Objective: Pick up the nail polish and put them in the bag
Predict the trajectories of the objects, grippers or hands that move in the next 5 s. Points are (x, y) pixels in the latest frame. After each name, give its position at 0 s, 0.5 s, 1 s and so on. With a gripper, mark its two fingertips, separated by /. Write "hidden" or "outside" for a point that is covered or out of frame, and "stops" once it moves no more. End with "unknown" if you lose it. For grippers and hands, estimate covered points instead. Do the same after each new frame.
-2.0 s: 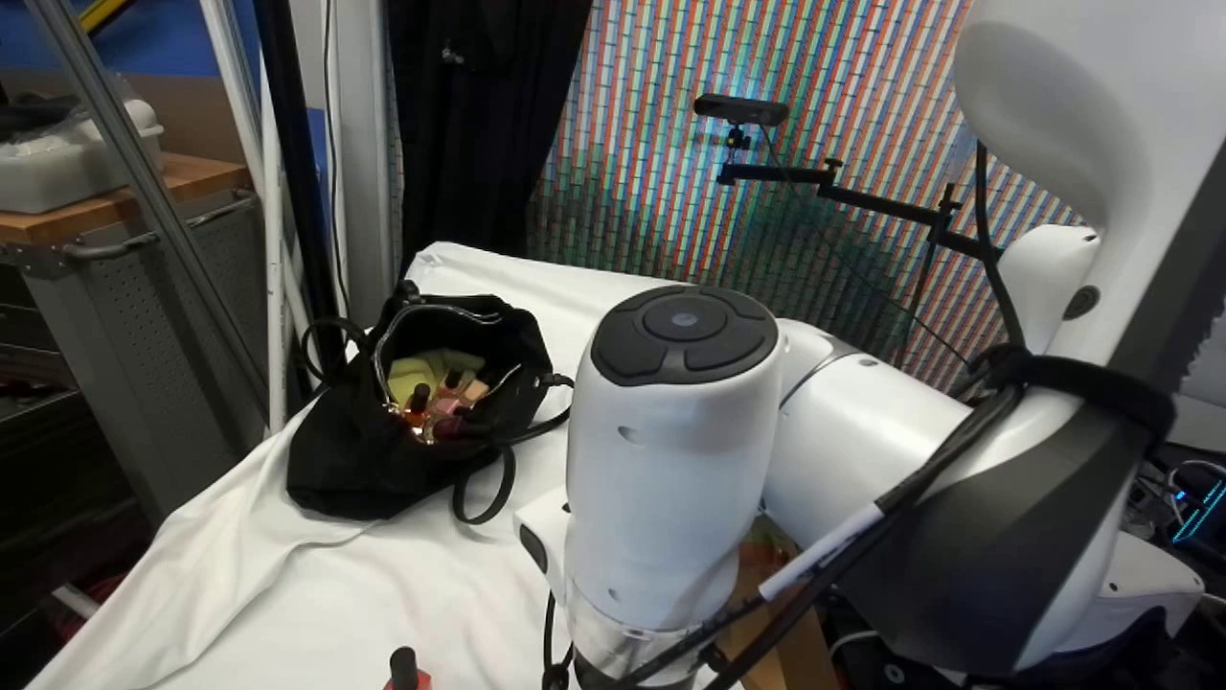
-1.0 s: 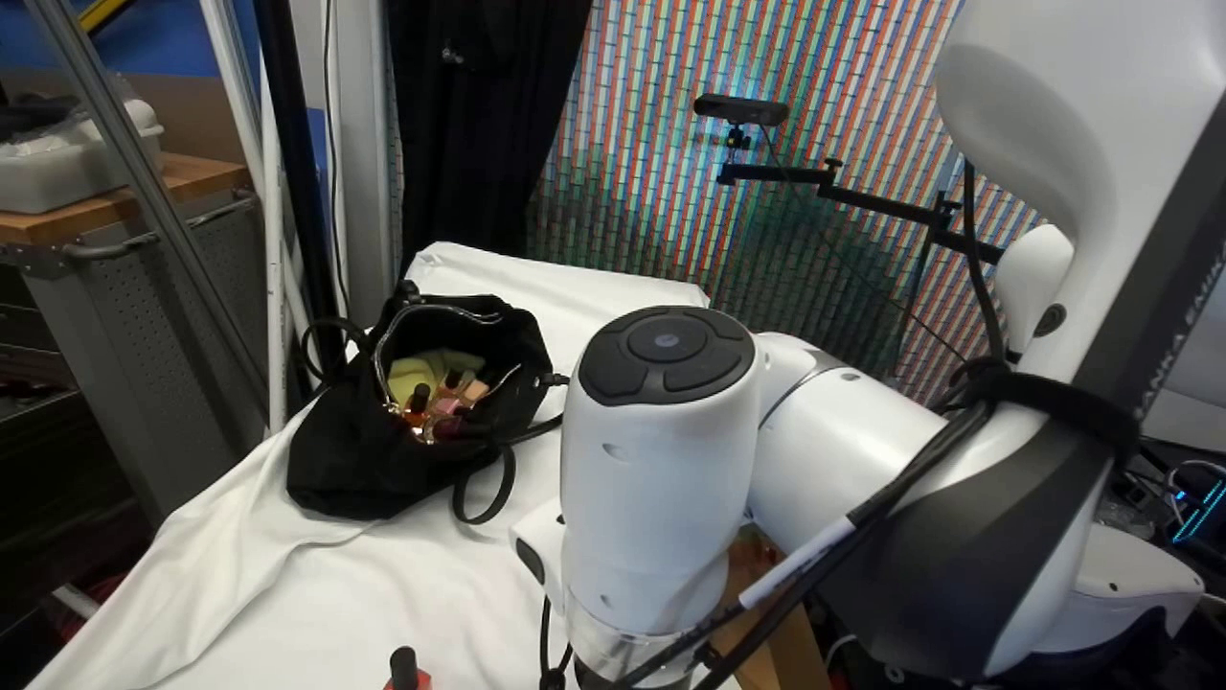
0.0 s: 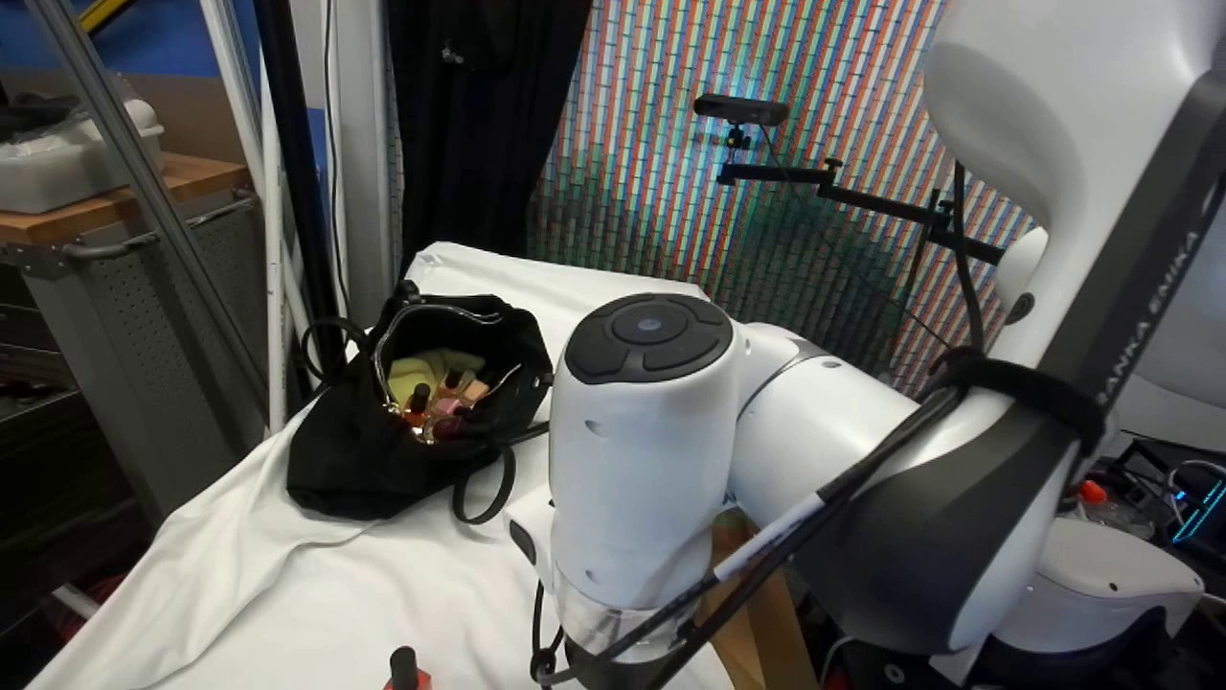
pink nail polish bottle: hidden hidden hidden (482, 414) (473, 385) (466, 364) (469, 376) (472, 387) stops
gripper: outside (586, 632)/(581, 677) (543, 498)/(533, 530) (514, 396)/(500, 420) (501, 345)/(485, 363) (478, 338)/(462, 355) (476, 325)/(442, 358) (493, 333)/(456, 375) (531, 354)/(498, 403) (589, 402)/(563, 462) (621, 481)/(608, 566)

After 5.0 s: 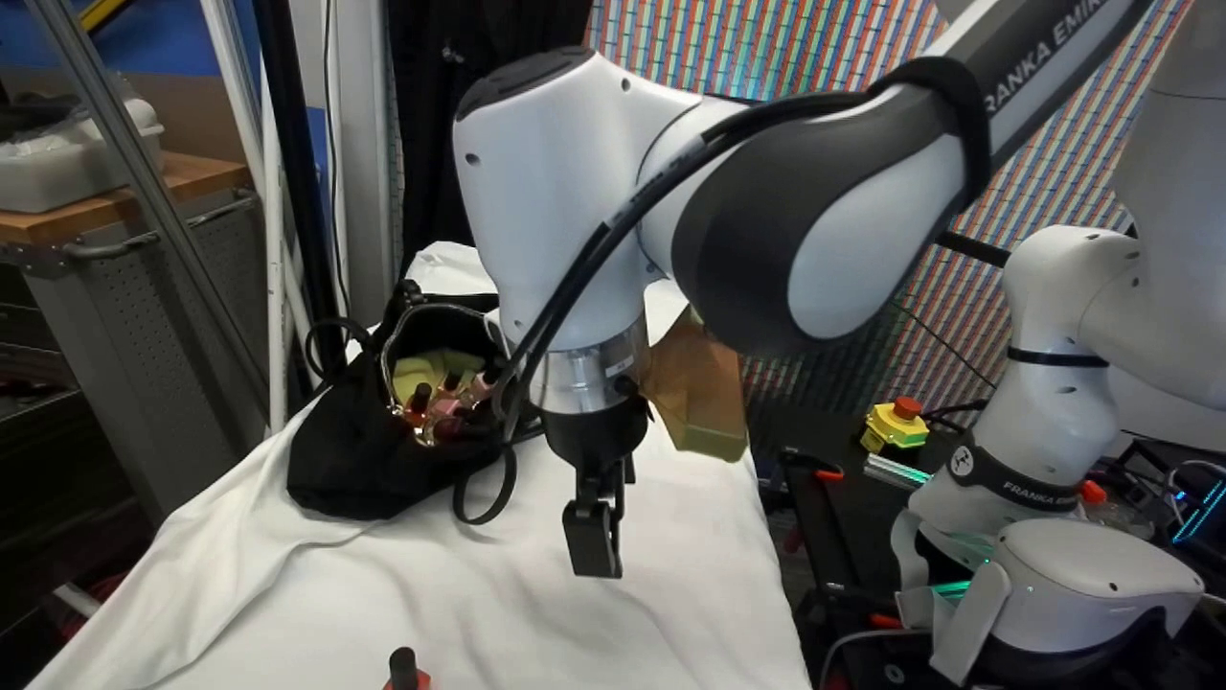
gripper: (621, 481)/(608, 566) (606, 560)/(601, 675) (553, 596)/outside (498, 628)/outside (456, 665)/outside (431, 668)/outside (416, 662)/outside (416, 655)/outside (418, 652)/outside (426, 650)/outside (419, 646)/outside

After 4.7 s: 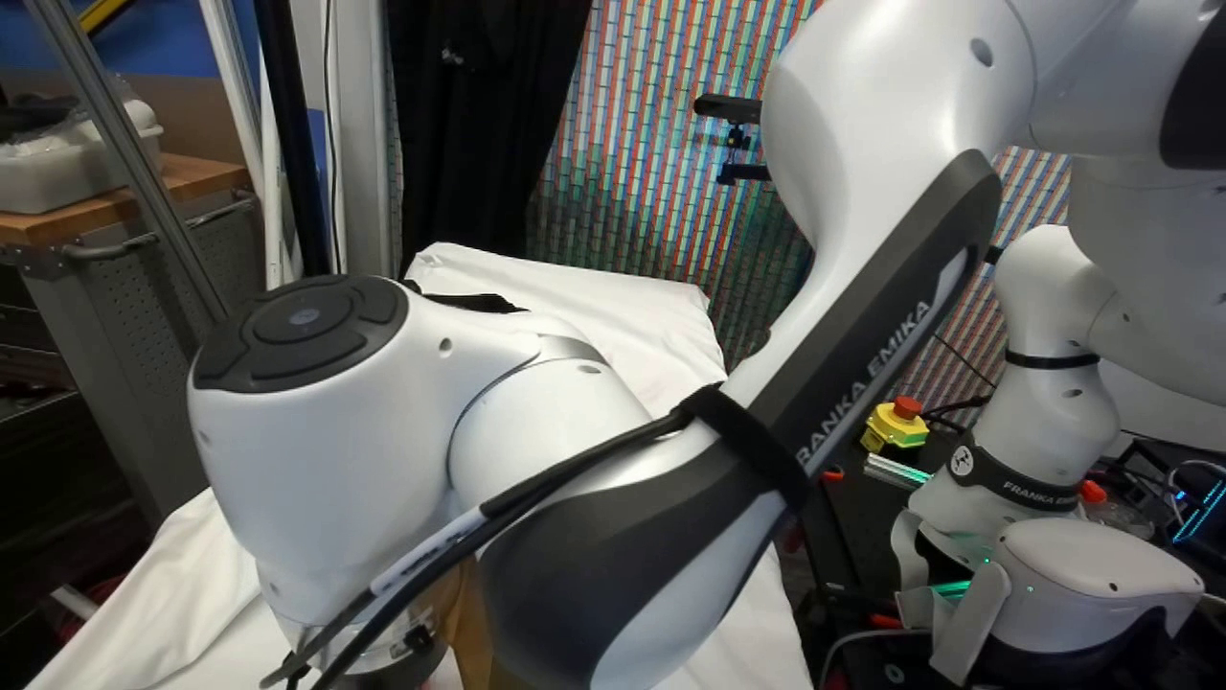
red nail polish bottle: hidden hidden hidden hidden hidden hidden (431, 519) (438, 424) (449, 378) (447, 347) (440, 379)
gripper: (424, 649)/outside (420, 646)/outside (423, 652)/outside (421, 683)/outside outside (437, 628)/(425, 676) (442, 503)/(427, 539) (452, 410)/(437, 438) (462, 352)/(447, 374) (466, 326)/(451, 346) (444, 320)/(425, 341)

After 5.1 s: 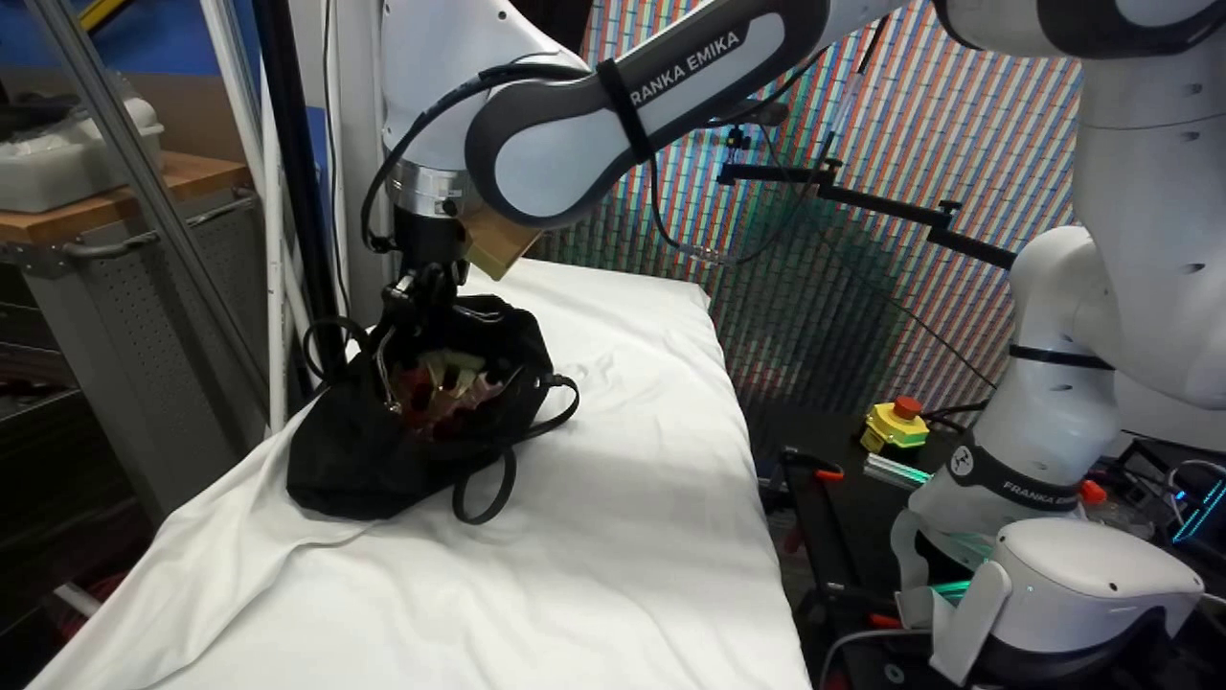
gripper: (441, 317)/(418, 342) (445, 306)/(406, 348) (459, 325)/(424, 370) (509, 371)/(473, 425) (579, 436)/(552, 509) (625, 513)/(609, 617) (641, 611)/outside outside outside outside outside

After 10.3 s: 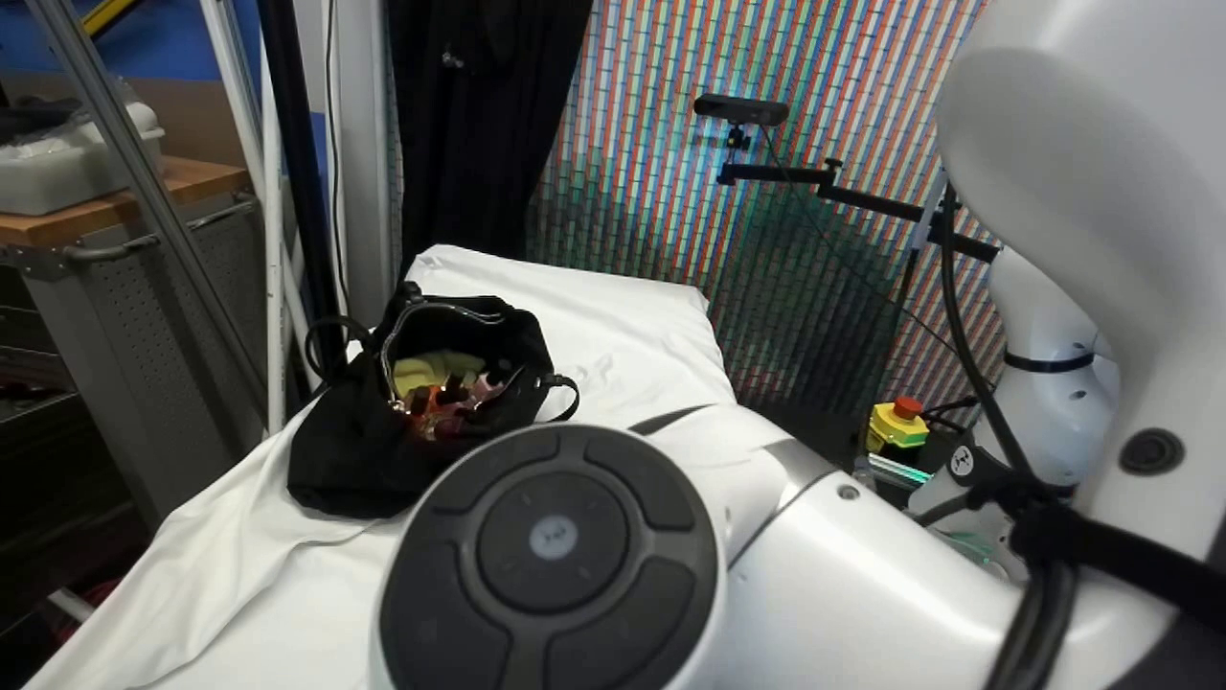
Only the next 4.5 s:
orange nail polish bottle: hidden hidden (441, 506) (440, 422) (439, 350) (438, 362) (437, 373) (443, 376) stops
gripper: outside (486, 674)/outside (455, 487)/(440, 525) (452, 380)/(433, 405) (455, 329)/(436, 347) (446, 325)/(426, 342) (436, 326)/(412, 347) (448, 309)/(404, 349) (501, 321)/(474, 369) (614, 329)/(610, 384)

